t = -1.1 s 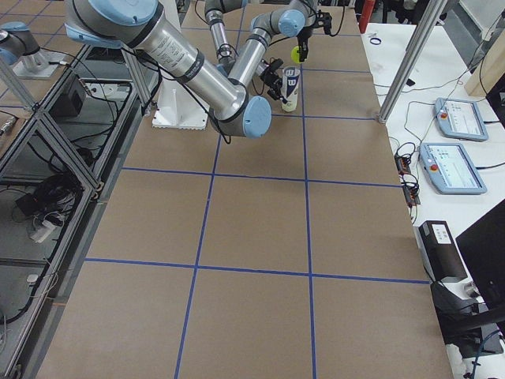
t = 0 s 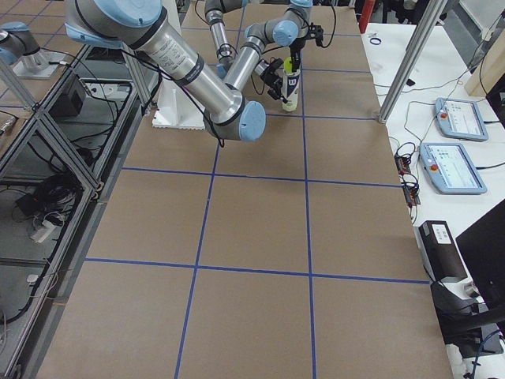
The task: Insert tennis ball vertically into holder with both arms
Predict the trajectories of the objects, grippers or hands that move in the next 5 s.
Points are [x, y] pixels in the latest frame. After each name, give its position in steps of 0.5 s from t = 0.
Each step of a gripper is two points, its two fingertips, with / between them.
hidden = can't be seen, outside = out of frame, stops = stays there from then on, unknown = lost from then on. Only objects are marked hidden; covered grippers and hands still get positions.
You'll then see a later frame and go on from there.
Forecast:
yellow tennis ball: [291, 65] [290, 82] [289, 99] [289, 104] stops
robot's left gripper: [294, 94]/[287, 102] [294, 94]/[287, 102] [294, 93]/[285, 103] [294, 93]/[285, 102] [293, 91]/[283, 101] [289, 86]/[279, 95] [278, 79]/[267, 88] [273, 62]/[262, 70] [293, 34]/[285, 42] [308, 11]/[303, 19] outside/[303, 5]
robot's right gripper: [292, 61]/[294, 72] [292, 56]/[294, 71] [292, 53]/[294, 69] [295, 50]/[298, 65] [299, 50]/[301, 66] [300, 51]/[302, 66] [303, 52]/[305, 68] [310, 61]/[311, 79] [315, 109]/[318, 128] [316, 186]/[325, 207] [310, 227]/[322, 250]

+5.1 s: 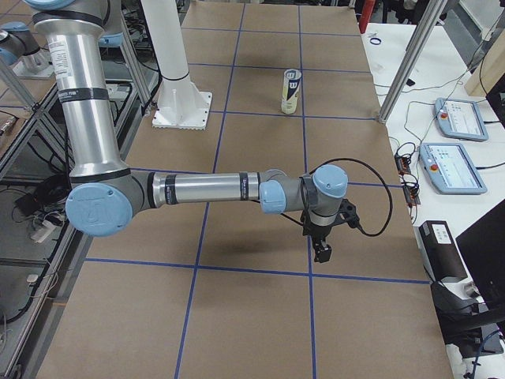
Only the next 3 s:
robot's left gripper: outside/[302, 3] outside/[298, 4] outside/[296, 3] outside/[295, 0] outside outside outside
robot's right gripper: [306, 235]/[317, 259] [287, 244]/[293, 271] [281, 246]/[283, 275] [279, 231]/[280, 259] [279, 230]/[280, 258] [278, 232]/[278, 260] [276, 234]/[276, 262]

